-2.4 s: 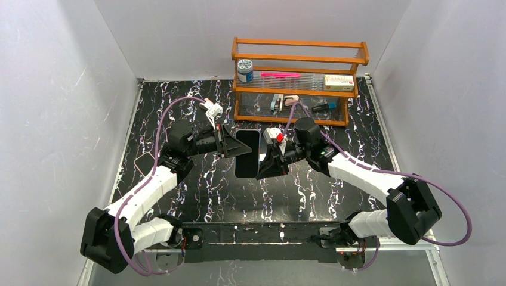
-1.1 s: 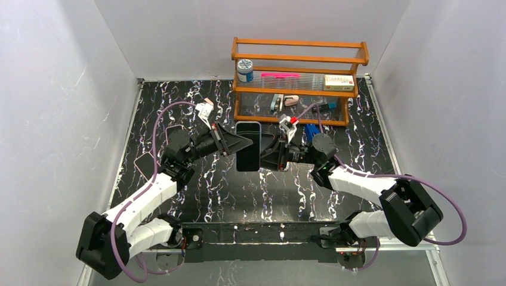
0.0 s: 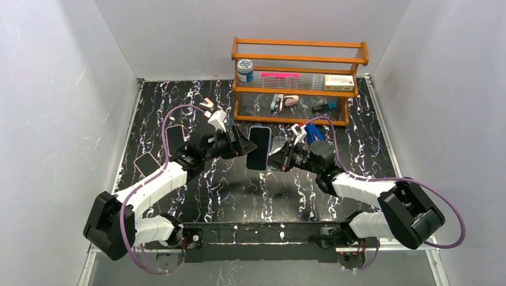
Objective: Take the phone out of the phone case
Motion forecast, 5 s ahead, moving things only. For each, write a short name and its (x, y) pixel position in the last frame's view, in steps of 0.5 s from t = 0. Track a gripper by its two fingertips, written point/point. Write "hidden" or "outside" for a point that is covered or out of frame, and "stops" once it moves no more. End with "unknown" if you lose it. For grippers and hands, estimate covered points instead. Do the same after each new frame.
black phone: (259, 148) (266, 155) (270, 159) (273, 160) (275, 161) (275, 165) (265, 175) hidden hidden hidden hidden
clear phone case with white ring: (259, 148) (266, 155) (270, 159) (273, 160) (276, 160) (278, 159) (284, 155) (286, 172) (285, 191) stops
left gripper: (257, 146)/(253, 149) (262, 158)/(259, 164) (268, 162)/(266, 170) (274, 163)/(271, 170) (279, 164)/(276, 171) (281, 169)/(277, 175) (271, 179)/(266, 183) (270, 188)/(264, 192) (277, 194)/(271, 197) (281, 195)/(275, 199) (281, 188)/(273, 195)
right gripper: (267, 164)/(269, 157) (271, 169)/(274, 162) (275, 171)/(277, 165) (279, 171)/(281, 165) (284, 171)/(285, 164) (286, 169)/(288, 163) (286, 166)/(289, 161) (287, 181)/(291, 176) (289, 196)/(292, 190) stops

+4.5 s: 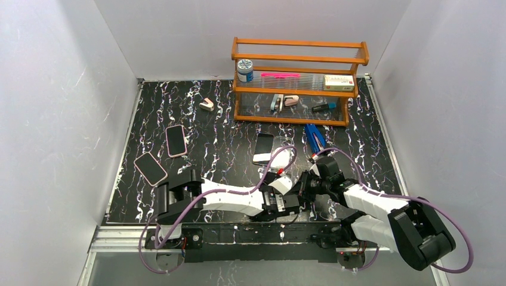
left gripper: (281, 195)/(275, 199) (281, 188)/(273, 195) (280, 181)/(271, 191) (280, 175)/(269, 188) (272, 178)/(262, 188) (267, 178)/(260, 187) (268, 172)/(262, 183) (263, 165)/(258, 181) (253, 156)/(255, 178) (223, 137)/(231, 160) (190, 117)/(201, 138)
right gripper: (288, 196)/(291, 190) (287, 197)/(290, 191) (287, 198)/(290, 193) (286, 198)/(289, 194) (286, 198)/(289, 194) (283, 199)/(289, 191) (281, 198)/(291, 183) (278, 193)/(291, 174) (272, 190)/(285, 165) (273, 183)/(282, 157) (276, 176)/(281, 150)

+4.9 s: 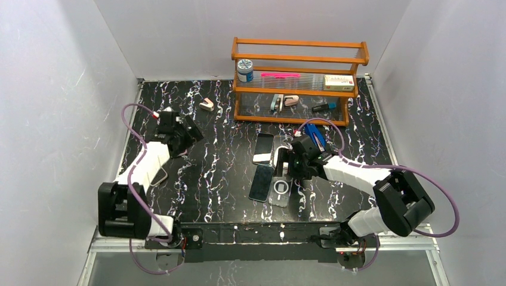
dark blue phone: (176, 141) (176, 141) (177, 141) (189, 147) (209, 156) (223, 165) (226, 165) (237, 161) (247, 151) (241, 155) (236, 152)
pink phone case: (176, 141) (176, 141) (177, 141) (189, 147) (209, 156) (223, 165) (226, 165) (237, 161) (247, 151) (241, 155) (236, 152)
left gripper: (191, 117)/(202, 138) (183, 119)/(194, 136) (177, 121)/(187, 134) (188, 129)/(196, 144) (205, 138)/(214, 155) (217, 147)/(230, 164) (220, 150)/(234, 166) (229, 148)/(234, 157) (236, 146)/(233, 149) stops
right gripper: (276, 175)/(281, 150) (281, 176)/(286, 152) (285, 177)/(291, 153) (277, 175)/(288, 153) (260, 179)/(272, 157) (240, 181)/(250, 159) (235, 178)/(242, 160) (243, 178)/(249, 168) (251, 172)/(256, 167) (248, 175)/(253, 171) (245, 173)/(250, 168)

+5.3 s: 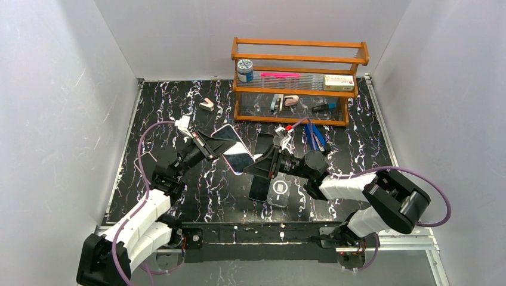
dark blue phone: (234, 149) (229, 143) (229, 143) (228, 141) (225, 135) (229, 146) (233, 151) (234, 153) (233, 152) (233, 151) (233, 148)
pink phone case: (234, 149) (229, 143) (229, 143) (228, 141) (225, 135) (229, 146) (233, 151) (234, 153) (233, 152) (233, 151) (233, 148)
left gripper: (236, 141)/(233, 145) (230, 135)/(227, 139) (230, 135)/(226, 139) (228, 133)/(225, 137) (225, 126)/(222, 131) (234, 138)/(231, 142) (241, 145)/(238, 148) (242, 147)/(239, 150) (242, 147)/(239, 149) (243, 144)/(239, 147) (242, 141)/(239, 144)
right gripper: (244, 171)/(248, 166) (237, 172)/(240, 166) (235, 170)/(240, 165) (232, 167)/(239, 162) (231, 162)/(241, 157) (246, 169)/(248, 164) (251, 177)/(249, 164) (246, 177)/(248, 169) (244, 176)/(247, 169) (245, 172)/(247, 166) (245, 169)/(247, 162)

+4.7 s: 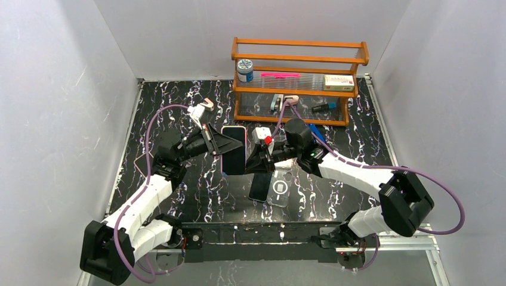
dark blue phone: (233, 150) (232, 147) (233, 144) (237, 140) (246, 138) (254, 143) (255, 145) (256, 145) (256, 147) (247, 155) (239, 159)
pink phone case: (233, 150) (232, 147) (233, 144) (237, 140) (246, 138) (254, 143) (255, 145) (256, 145) (258, 146) (263, 139) (287, 132)
left gripper: (243, 144)/(240, 147) (241, 140)/(238, 143) (241, 137)/(238, 140) (246, 137)/(242, 140) (250, 137)/(247, 148) (253, 140)/(251, 159) (261, 146)/(257, 159) (262, 148)/(258, 157) (261, 150)/(256, 157) (252, 158)/(246, 162) (246, 157)/(240, 162)
right gripper: (245, 171)/(247, 165) (245, 168)/(247, 161) (246, 164)/(247, 156) (249, 159)/(250, 151) (254, 156)/(256, 150) (260, 157)/(262, 152) (263, 158)/(264, 152) (264, 158)/(265, 152) (265, 158)/(266, 152) (268, 151)/(270, 146) (286, 147)/(290, 143)

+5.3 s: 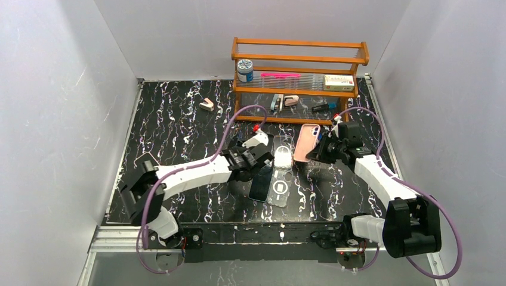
pink phone case: (306, 143) (306, 152) (308, 159) (305, 177) (302, 187) stops
phone in pale beige case: (150, 168) (150, 168) (150, 168) (150, 168) (150, 168) (150, 168) (150, 168) (150, 168) (150, 168) (150, 168) (169, 157)
blue stapler: (316, 139) (316, 139) (316, 139) (316, 139) (316, 139) (316, 139) (317, 141) (331, 135) (339, 135) stops
left gripper: (249, 149)/(244, 154) (254, 149)/(248, 156) (254, 146)/(248, 153) (250, 140)/(244, 149) (220, 124)/(224, 141) (177, 132)/(179, 150) (160, 140)/(158, 157) (150, 145)/(146, 161) (157, 151)/(148, 164) (158, 154)/(147, 165) (180, 146)/(163, 158)
right gripper: (306, 157)/(311, 153) (308, 166)/(312, 161) (309, 173)/(314, 167) (307, 189)/(311, 183) (298, 198)/(307, 172) (298, 173)/(305, 149) (296, 151)/(301, 127) (314, 139)/(323, 116) (309, 136)/(321, 114) (299, 133)/(313, 115) (279, 144)/(298, 125)

